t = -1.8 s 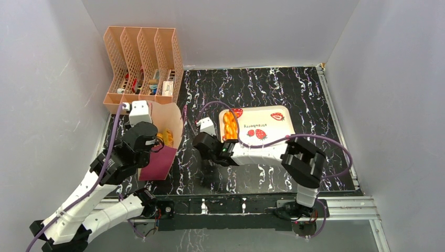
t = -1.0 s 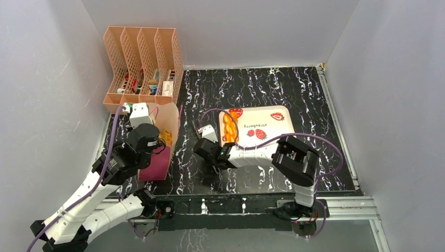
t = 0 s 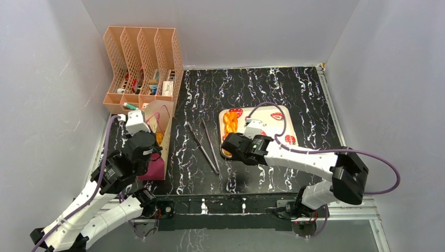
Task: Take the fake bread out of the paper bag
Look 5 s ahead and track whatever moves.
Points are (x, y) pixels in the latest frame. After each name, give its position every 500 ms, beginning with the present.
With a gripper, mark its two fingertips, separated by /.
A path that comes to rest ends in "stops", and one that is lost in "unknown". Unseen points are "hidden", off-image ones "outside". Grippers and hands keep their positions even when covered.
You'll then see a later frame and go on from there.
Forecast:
paper bag: (156, 141) (156, 141) (156, 141) (156, 141) (156, 141) (156, 141) (156, 141) (156, 141) (158, 140) (161, 139) (165, 139)
strawberry print tray: (258, 132) (258, 132) (255, 130) (249, 127) (238, 117) (241, 107) (257, 98) (265, 90) stops
orange braided bread: (231, 133) (231, 133) (229, 133) (224, 131) (216, 124) (220, 114) (233, 101) (241, 89) stops
small golden bread roll: (159, 138) (159, 138) (159, 138) (159, 138) (159, 138) (159, 138) (159, 138) (161, 138) (163, 138) (166, 137) (171, 138)
robot's left gripper: (154, 134)/(154, 134) (155, 134)/(155, 134) (157, 133)/(157, 133) (156, 134)/(156, 134) (156, 135)/(156, 135) (154, 135)/(154, 135) (154, 136)/(154, 136) (157, 135)/(157, 135) (158, 135)/(158, 135) (163, 133)/(163, 133) (171, 134)/(171, 134)
robot's right gripper: (239, 154)/(247, 155) (252, 153)/(258, 156) (251, 155)/(255, 158) (247, 151)/(249, 153) (238, 138)/(239, 140) (246, 127)/(246, 128) (256, 120)/(256, 121) (257, 108)/(257, 108) (264, 100)/(268, 111) (241, 109)/(255, 115) (209, 142)/(224, 138)

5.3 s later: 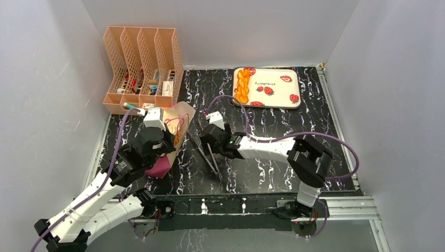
paper bag: (168, 139) (170, 140) (170, 140) (170, 140) (169, 140) (171, 140) (177, 141) (177, 144) (174, 147) (167, 148) (167, 150)
metal tongs: (205, 148) (202, 154) (202, 155) (201, 155) (203, 155) (215, 155) (232, 154) (239, 150) (242, 150) (234, 161) (223, 168)
small golden bread roll: (174, 139) (176, 139) (176, 139) (176, 139) (176, 139) (178, 140) (183, 141) hidden hidden hidden hidden
robot's left gripper: (174, 136)/(174, 136) (173, 138)/(173, 138) (172, 139)/(172, 139) (172, 138)/(172, 138) (172, 138)/(172, 138) (173, 136)/(173, 136) (187, 135)/(187, 135) (197, 147)/(197, 147) (184, 149)/(184, 149) (181, 151)/(181, 151) (182, 153)/(182, 153)
robot's right gripper: (207, 148)/(221, 143) (202, 160)/(216, 153) (201, 154)/(216, 148) (193, 158)/(208, 150) (199, 156)/(205, 153) (217, 164)/(221, 163) (234, 158)/(238, 158) (243, 152)/(247, 152) (238, 156)/(242, 155) (233, 168)/(237, 167) (217, 174)/(220, 173)

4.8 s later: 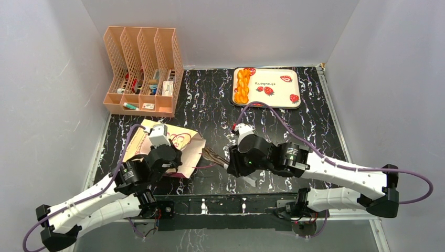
paper bag: (165, 148) (169, 153) (170, 154) (172, 155) (173, 154) (174, 154) (175, 153) (174, 151) (169, 148) (163, 149) (161, 150)
metal tongs: (229, 166) (215, 170) (214, 167) (210, 168) (207, 165) (203, 165) (200, 165) (213, 159) (223, 156) (232, 151) (240, 138)
brown bread slice: hidden hidden hidden hidden hidden hidden hidden (195, 150) (199, 148) (206, 142) (217, 125)
robot's left gripper: (181, 151)/(181, 151) (184, 155)/(184, 155) (186, 160)/(186, 160) (188, 159)/(188, 159) (191, 159)/(191, 159) (194, 159)/(194, 159) (194, 157)/(194, 157) (189, 153)/(189, 153) (186, 151)/(186, 151) (181, 152)/(181, 152) (181, 153)/(181, 153)
robot's right gripper: (228, 171)/(232, 169) (214, 175)/(217, 174) (213, 170)/(216, 171) (208, 170)/(211, 172) (205, 166)/(209, 169) (202, 166)/(205, 170) (200, 167)/(203, 169) (214, 158)/(216, 161) (225, 157)/(227, 159) (232, 154)/(235, 156) (240, 142)/(243, 144)

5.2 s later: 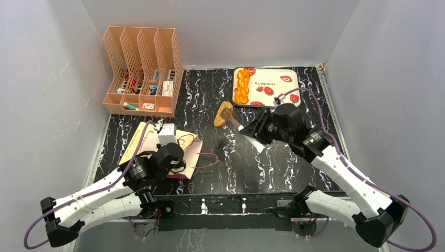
paper bag: (161, 150) (192, 149) (211, 151) (216, 151) (216, 151) (216, 151) (216, 151) (215, 151) (215, 151) (215, 146) (217, 140)
metal tongs: (243, 130) (264, 100) (270, 87) (268, 82) (266, 87) (267, 94) (270, 95) (273, 96) (277, 102) (276, 124) (276, 144)
brown bread slice: (223, 114) (254, 87) (264, 75) (262, 72) (261, 75) (263, 78) (262, 79) stops
robot's left gripper: (182, 153)/(182, 153) (206, 156)/(206, 156) (221, 160)/(221, 160) (224, 162)/(224, 162) (222, 159)/(222, 159) (223, 159)/(223, 159) (223, 160)/(223, 160) (223, 160)/(223, 160) (225, 160)/(225, 160) (226, 154)/(226, 154) (227, 143)/(227, 143)
robot's right gripper: (241, 132)/(244, 134) (262, 98)/(265, 101) (269, 86)/(270, 89) (266, 83)/(267, 86) (262, 91)/(264, 95) (265, 93)/(267, 98) (266, 93)/(268, 98) (269, 100)/(272, 104) (274, 106)/(276, 110) (274, 126)/(276, 129) (275, 149)/(277, 151)

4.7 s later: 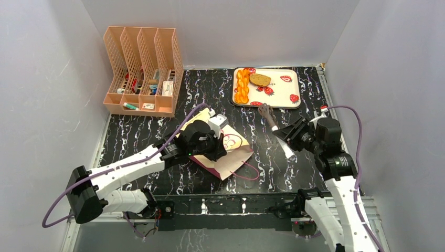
paper bag: (216, 144) (217, 138) (219, 136) (221, 135) (224, 135) (226, 136) (227, 136) (226, 134) (225, 134) (224, 134) (218, 130)
metal tongs: (276, 131) (275, 150) (271, 162) (265, 157) (257, 152) (250, 149) (244, 147) (240, 146) (241, 146) (243, 147) (250, 148)
robot's left gripper: (226, 152)/(226, 152) (227, 143)/(227, 143) (229, 139)/(229, 139) (231, 137)/(231, 137) (234, 138)/(234, 138) (239, 137)/(239, 137) (240, 138)/(240, 138) (240, 136)/(240, 136) (240, 135)/(240, 135) (235, 129)/(235, 129) (226, 124)/(226, 124)
robot's right gripper: (274, 132)/(276, 135) (274, 153)/(277, 155) (270, 164)/(273, 166) (262, 158)/(265, 160) (254, 151)/(257, 154) (246, 147)/(249, 150) (241, 148)/(245, 151) (238, 147)/(242, 151) (237, 145)/(238, 146) (242, 149)/(244, 150) (250, 152)/(251, 153)

